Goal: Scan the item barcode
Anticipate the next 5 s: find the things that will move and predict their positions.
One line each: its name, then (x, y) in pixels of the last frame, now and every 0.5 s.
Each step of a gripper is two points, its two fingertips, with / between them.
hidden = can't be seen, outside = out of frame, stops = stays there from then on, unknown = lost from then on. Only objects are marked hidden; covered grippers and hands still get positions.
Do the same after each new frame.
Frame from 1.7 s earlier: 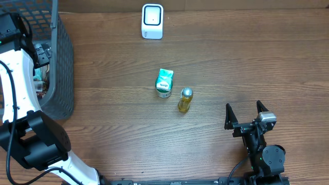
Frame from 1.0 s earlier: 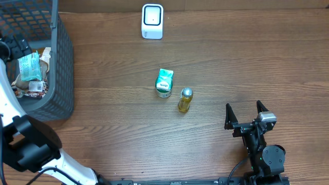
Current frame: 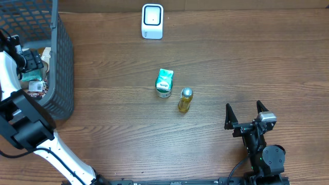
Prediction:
brown and beige snack pouch: (32, 73) (32, 75) (32, 77) (32, 78) (32, 78) (32, 78) (32, 78) (25, 67) (8, 38) (55, 33) (79, 53)
flat teal packet: (30, 67) (30, 73) (31, 78) (31, 81) (31, 83) (32, 85) (32, 86) (25, 75) (7, 47) (51, 36) (74, 51)
robot's left gripper: (19, 72)/(41, 64) (25, 76)/(39, 71) (25, 82)/(37, 78) (26, 87)/(39, 83) (22, 88)/(37, 83) (19, 89)/(44, 81) (26, 90)/(49, 84) (32, 89)/(41, 87) (6, 51)/(13, 48) (46, 26)/(53, 24) (80, 59)/(87, 58)

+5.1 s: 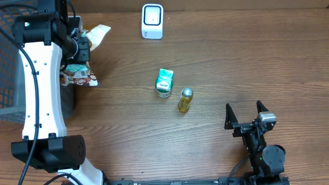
brown and beige snack pouch: (82, 58) (76, 61) (76, 61) (92, 64) (120, 76) (125, 87) (126, 90) stops
flat teal packet: (77, 54) (70, 58) (69, 58) (87, 61) (115, 74) (120, 85) (124, 89) (130, 92) stops
robot's left gripper: (78, 60)/(84, 59) (61, 65)/(67, 64) (60, 63)/(66, 62) (87, 62)/(93, 60) (112, 78)/(117, 77) (116, 89)/(121, 88) (123, 91)/(128, 90) (117, 96)/(138, 92) (100, 65)/(126, 58) (87, 61)/(112, 51) (87, 61)/(112, 51)

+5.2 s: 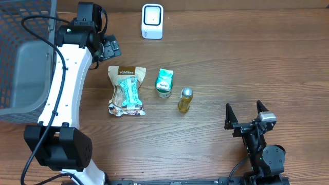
robot's right gripper: (229, 105)/(256, 102) (229, 105)/(256, 102) (229, 105)/(255, 102) (222, 109)/(246, 102) (228, 111)/(255, 101) (236, 98)/(266, 93) (211, 85)/(232, 86) (208, 82)/(229, 87) (198, 80)/(225, 85) (196, 78)/(223, 84) (194, 79)/(221, 85)

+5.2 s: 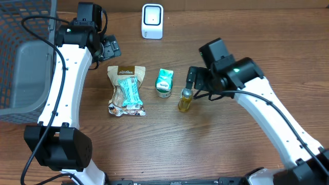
robot's right gripper: (189, 81)/(215, 86) (177, 86)/(203, 88) (175, 93)/(200, 93) (178, 94)/(199, 95) (180, 94)/(197, 95) (181, 96)/(198, 97) (181, 96)/(198, 97) stops

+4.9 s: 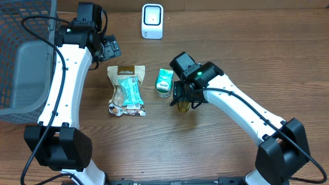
yellow bottle with silver cap: (186, 100) (186, 100) (186, 100) (185, 99) (186, 99) (183, 100) (174, 99) (166, 99) stops
robot's right gripper: (179, 96)/(198, 97) (178, 96)/(197, 97) (180, 97)/(195, 98) (179, 94)/(193, 96) (181, 95)/(192, 97) (195, 91)/(202, 94) (179, 87)/(184, 89) (175, 92)/(178, 93) stops

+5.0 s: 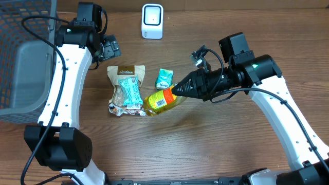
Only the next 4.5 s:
yellow bottle with silver cap: (166, 99) (166, 99) (171, 75) (175, 43) (163, 20) hidden (155, 9) (155, 9) hidden hidden
robot's right gripper: (175, 92)/(178, 93) (175, 91)/(179, 92) (180, 70)/(184, 70) (184, 36)/(190, 36) (163, 21)/(170, 16) (159, 17)/(162, 11) (153, 7)/(157, 2) (152, 8)/(155, 2) (151, 10)/(155, 4) (174, 5)/(181, 1)

